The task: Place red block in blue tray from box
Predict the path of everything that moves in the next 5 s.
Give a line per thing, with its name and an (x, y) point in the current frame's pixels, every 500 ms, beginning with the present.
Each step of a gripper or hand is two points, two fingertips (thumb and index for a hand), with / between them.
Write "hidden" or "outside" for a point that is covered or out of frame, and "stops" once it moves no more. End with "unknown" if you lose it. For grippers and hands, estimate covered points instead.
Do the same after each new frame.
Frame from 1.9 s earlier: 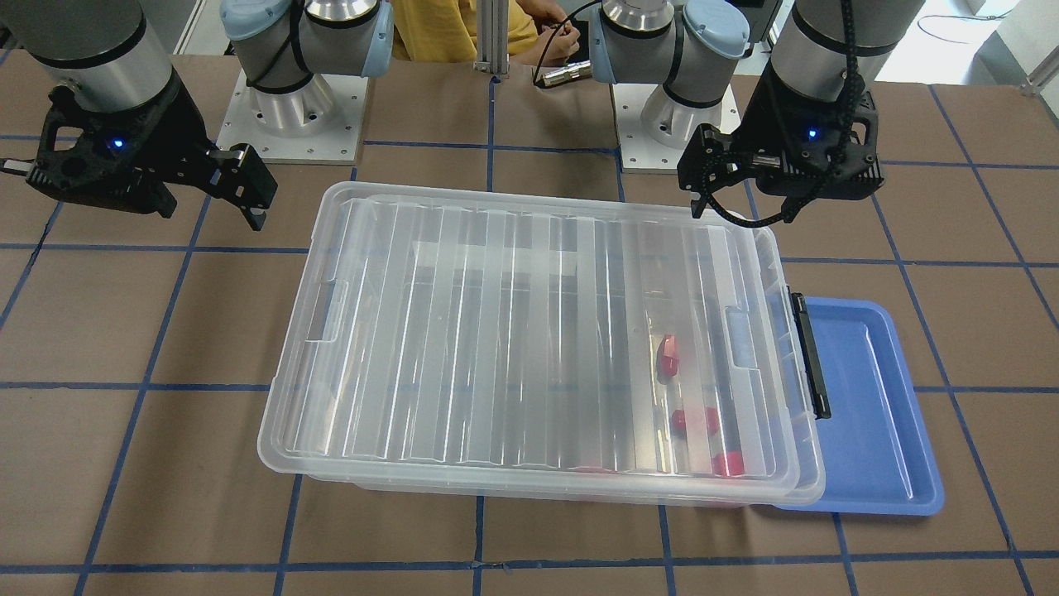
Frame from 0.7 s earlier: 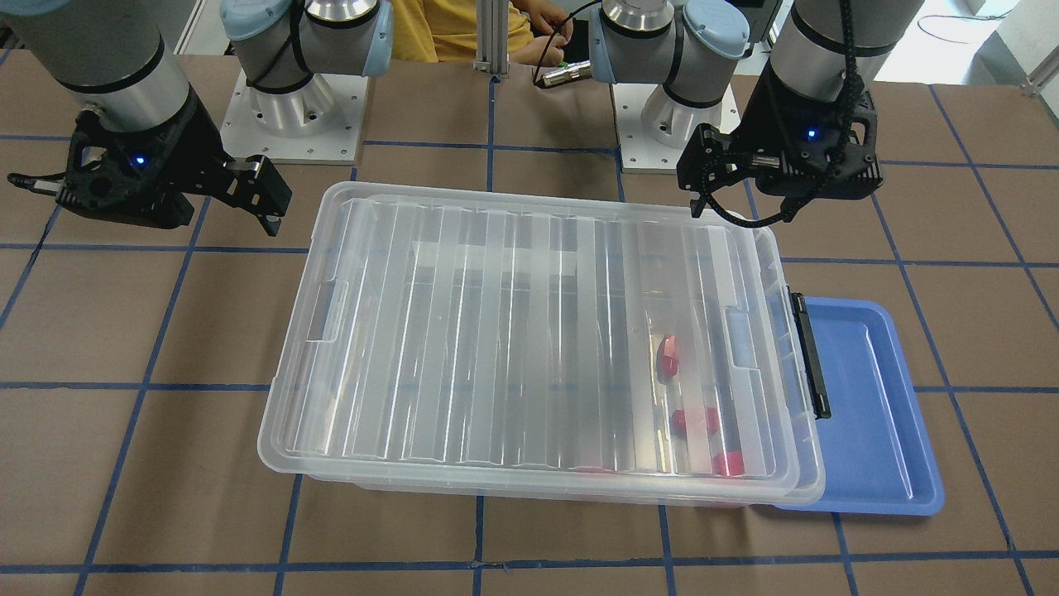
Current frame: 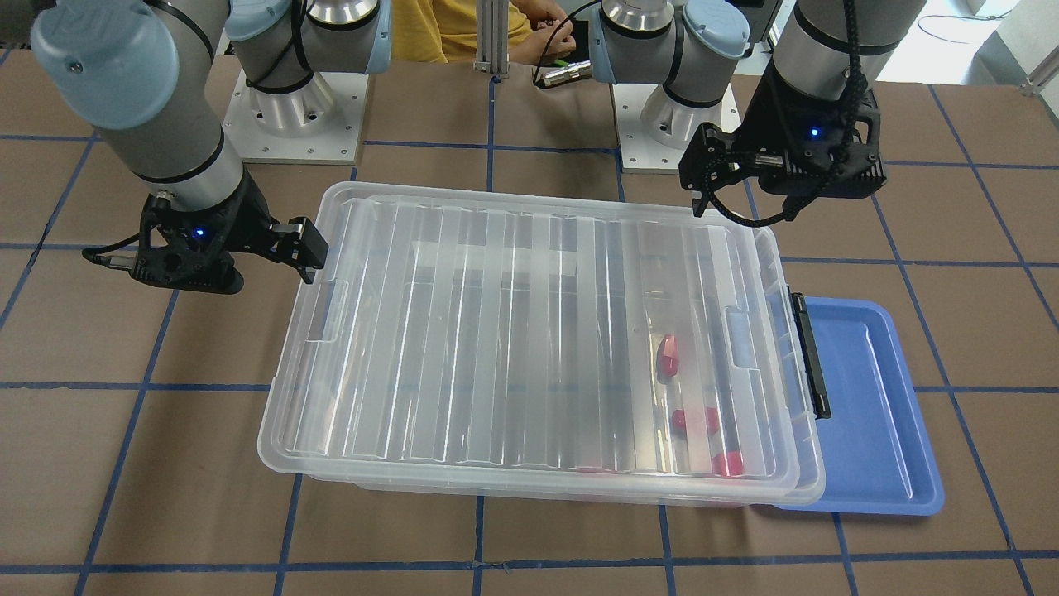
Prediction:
clear plastic box lid: (538, 336) (538, 336) (538, 336) (534, 336) (531, 336) (511, 335) (477, 334) (443, 332) (415, 329) (407, 329) (399, 329)
robot's right gripper: (306, 278)/(232, 271) (315, 285)/(243, 278) (317, 295)/(246, 289) (316, 307)/(246, 300) (311, 319)/(241, 312) (292, 323)/(221, 318) (245, 325)/(172, 322) (209, 325)/(134, 323) (183, 324)/(107, 324) (169, 325)/(91, 327) (157, 314)/(76, 315)

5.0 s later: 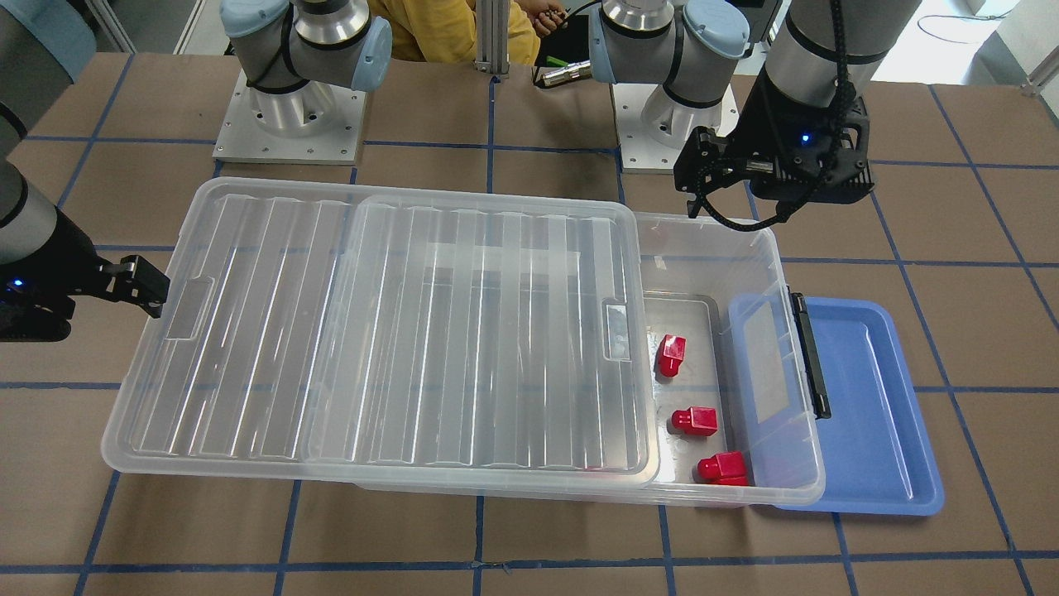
red block: (670, 354) (670, 354) (670, 354) (670, 354) (670, 354) (670, 354) (670, 354) (670, 354) (672, 355) (683, 359) (712, 331)
robot's left gripper: (775, 217)/(694, 213) (754, 269)/(679, 263) (735, 311)/(669, 304) (724, 328)/(663, 322) (718, 337)/(658, 331) (716, 341)/(657, 334) (712, 348)/(655, 342) (707, 350)/(651, 345) (696, 351)/(658, 348) (691, 353)/(670, 351) (722, 327)/(697, 325)
robot's right gripper: (156, 314)/(76, 314) (138, 275)/(53, 268) (144, 257)/(60, 250) (142, 246)/(59, 238) (140, 238)/(56, 230) (139, 235)/(54, 226) (137, 230)/(52, 221) (136, 230)/(51, 221) (137, 230)/(52, 221) (133, 232)/(46, 223) (128, 235)/(41, 226)

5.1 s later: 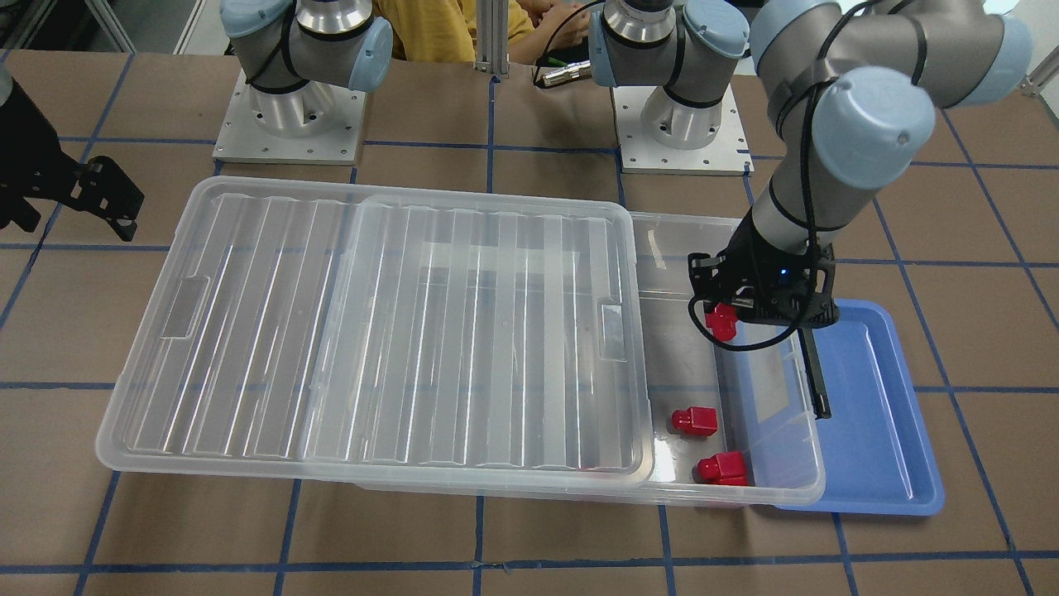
clear plastic box lid: (394, 328) (394, 328) (394, 328) (394, 328) (394, 328) (394, 328) (394, 328) (394, 328) (394, 328) (400, 328) (417, 330)
red block: (721, 321) (802, 320) (878, 321) (863, 353) (849, 381) (847, 386) (845, 390) stops
human hand: (568, 31)/(586, 26) (565, 33)/(583, 30) (563, 35)/(581, 33) (563, 38)/(581, 37) (563, 42)/(581, 40) (566, 45)/(583, 43) (568, 48)/(585, 45) (571, 51)/(587, 48) outside outside outside
robot's left gripper: (733, 311)/(707, 309) (800, 286)/(773, 285) (888, 314)/(863, 312) (869, 364)/(847, 363) (857, 372)/(835, 371) (899, 357)/(839, 355) (902, 295)/(831, 292) (823, 239)/(743, 231) (780, 222)/(701, 218) (771, 220)/(690, 216) (778, 215)/(698, 212)
robot's right gripper: (128, 235)/(40, 226) (129, 235)/(42, 226) (129, 235)/(42, 226) (131, 234)/(44, 226) (130, 233)/(42, 224) (128, 232)/(41, 224) (128, 231)/(40, 223) (120, 260)/(37, 252) (112, 301)/(35, 291) (128, 312)/(54, 302) (145, 315)/(72, 306)

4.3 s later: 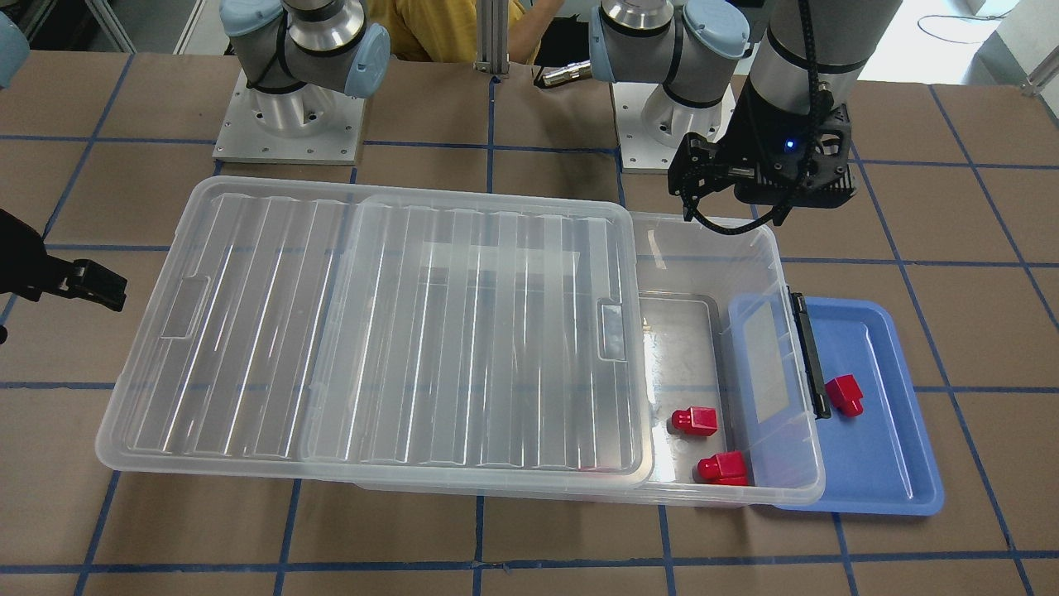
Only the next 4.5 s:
clear plastic box lid: (394, 328) (410, 329) (427, 330) (452, 332) (485, 333) (518, 334) (540, 334) stops
robot's left gripper: (770, 221)/(690, 217) (777, 217)/(697, 213) (778, 213)/(697, 210) (780, 211)/(700, 209) stops
robot's right gripper: (119, 307)/(44, 298) (137, 315)/(65, 305) (165, 316)/(91, 309) (210, 322)/(135, 314) (242, 322)/(168, 314) (269, 319)/(195, 313) (288, 316)/(214, 313) (291, 316)/(216, 313) (264, 286)/(180, 282) (254, 235)/(164, 234)

